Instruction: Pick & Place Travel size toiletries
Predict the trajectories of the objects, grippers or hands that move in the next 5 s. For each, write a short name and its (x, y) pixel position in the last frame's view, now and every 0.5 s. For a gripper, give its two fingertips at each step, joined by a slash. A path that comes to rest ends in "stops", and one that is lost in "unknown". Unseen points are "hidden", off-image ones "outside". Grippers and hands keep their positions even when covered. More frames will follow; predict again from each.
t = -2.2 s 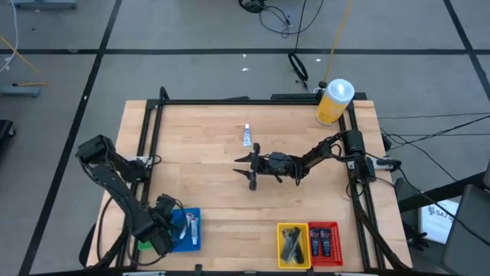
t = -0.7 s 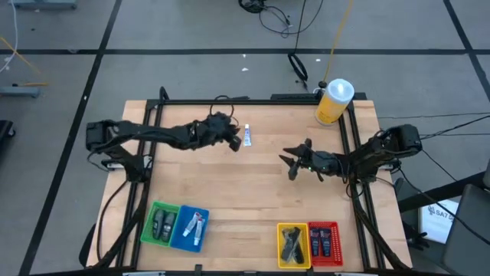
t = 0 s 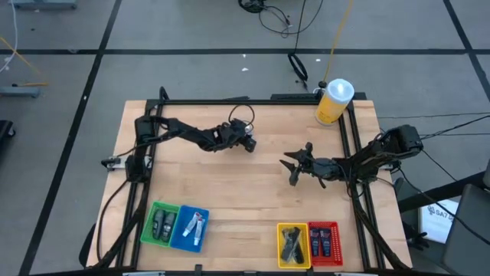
small white toothpaste tube: (247, 136) (247, 133) (216, 182) (190, 222) (187, 227) (187, 226) (186, 225) stops
robot's left gripper: (246, 131)/(252, 135) (249, 133)/(249, 134) (200, 191)/(200, 191) (188, 222)/(188, 222) (181, 211)/(189, 216) (166, 221)/(166, 221) (172, 219)/(172, 219) (185, 208)/(185, 208) (212, 196)/(212, 196) (239, 173)/(239, 173) (252, 153)/(252, 153)
robot's right gripper: (279, 160)/(283, 154) (279, 162)/(282, 156) (279, 160)/(282, 154) (278, 155)/(281, 149) (256, 187)/(255, 178) (230, 224)/(226, 219) (213, 219)/(212, 219) (203, 206)/(203, 206) (248, 189)/(248, 189) (301, 178)/(301, 178) (314, 176)/(314, 176)

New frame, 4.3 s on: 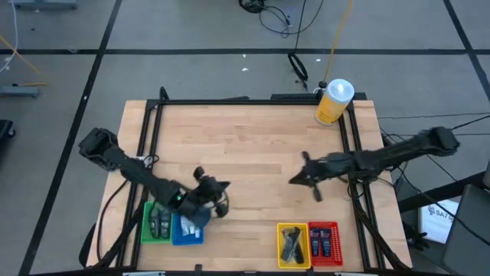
robot's left gripper: (230, 183)/(230, 183) (254, 162)/(254, 162) (250, 152)/(250, 153) (252, 151)/(252, 152) (219, 151)/(219, 153) (197, 162)/(197, 163) (193, 161)/(193, 162) stops
robot's right gripper: (287, 182)/(287, 182) (311, 174)/(311, 174) (311, 179)/(311, 179) (310, 179)/(310, 179) (310, 179)/(310, 179) (310, 179)/(310, 179) (310, 179)/(310, 179) (310, 179)/(310, 179) (310, 179)/(310, 179) (309, 174)/(309, 174) (309, 173)/(309, 173)

